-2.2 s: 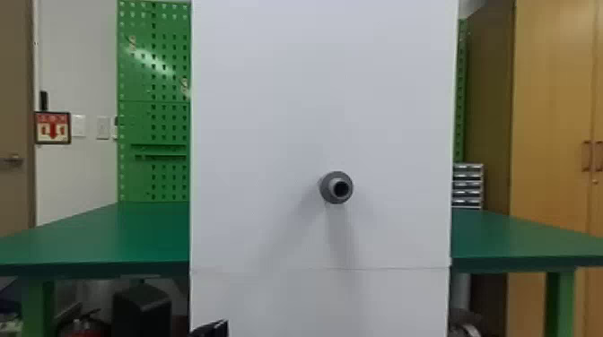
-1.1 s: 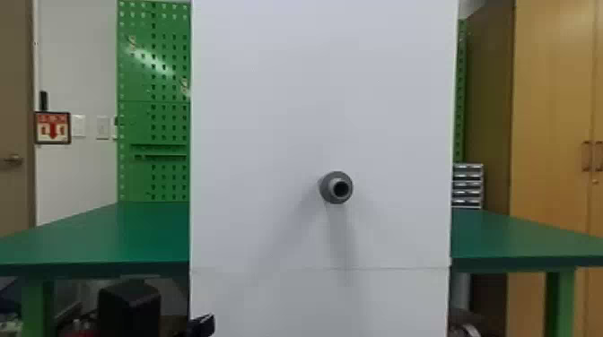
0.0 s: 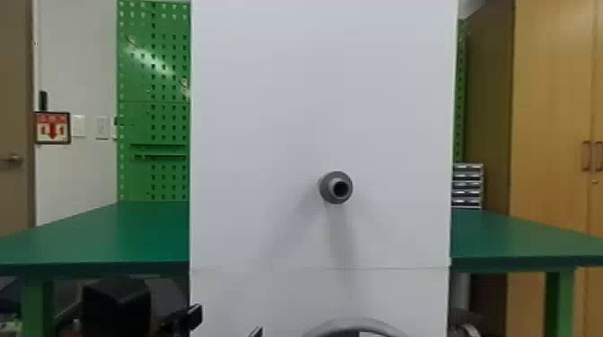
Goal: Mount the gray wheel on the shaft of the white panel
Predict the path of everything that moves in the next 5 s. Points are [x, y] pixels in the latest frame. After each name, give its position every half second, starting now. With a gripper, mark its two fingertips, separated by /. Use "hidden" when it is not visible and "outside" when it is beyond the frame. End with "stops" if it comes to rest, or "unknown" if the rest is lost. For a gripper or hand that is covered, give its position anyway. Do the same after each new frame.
gray five-spoke wheel: [354, 335] [345, 334] [338, 304] [333, 255] [334, 223] [339, 203] [340, 193] stops
robot's left gripper: [208, 301]/[262, 321] [208, 302]/[262, 321] [208, 303]/[262, 323] [209, 303]/[263, 323] [212, 304]/[266, 324] [215, 302]/[270, 323] [218, 302]/[273, 323] [219, 301]/[273, 322] [221, 301]/[275, 322] stops
robot's right gripper: outside outside [407, 287]/[413, 287] [403, 241]/[409, 240] [406, 210]/[412, 210] [411, 193]/[417, 193] [411, 184]/[417, 184] [412, 182]/[418, 182] [413, 184]/[419, 183] [410, 188]/[416, 187] [409, 186]/[415, 186]

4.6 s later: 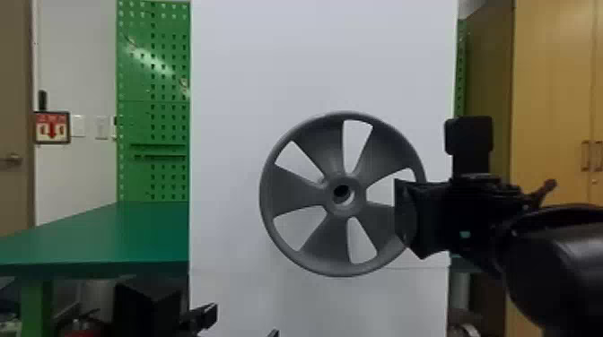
robot's right gripper: [409, 188]/[415, 187] [408, 186]/[414, 186] [404, 186]/[409, 186] [400, 187]/[405, 187] [399, 187]/[404, 187] [397, 192]/[402, 192] [400, 194]/[405, 194] [403, 198]/[408, 199] [404, 198]/[409, 199] [390, 194]/[424, 202] [384, 192]/[432, 203]

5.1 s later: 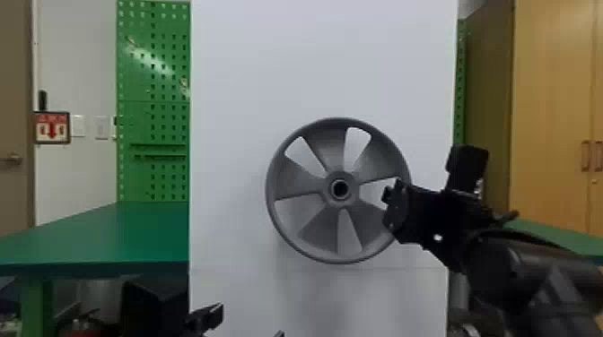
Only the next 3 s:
robot's left gripper: [229, 301]/[283, 325] [228, 303]/[282, 326] [225, 303]/[278, 325] [220, 303]/[274, 323] [213, 302]/[267, 322] [209, 303]/[263, 322] [207, 301]/[261, 321]
robot's right gripper: [385, 192]/[432, 203] [384, 198]/[433, 207] [372, 242]/[423, 245] [383, 325]/[437, 325] outside outside outside

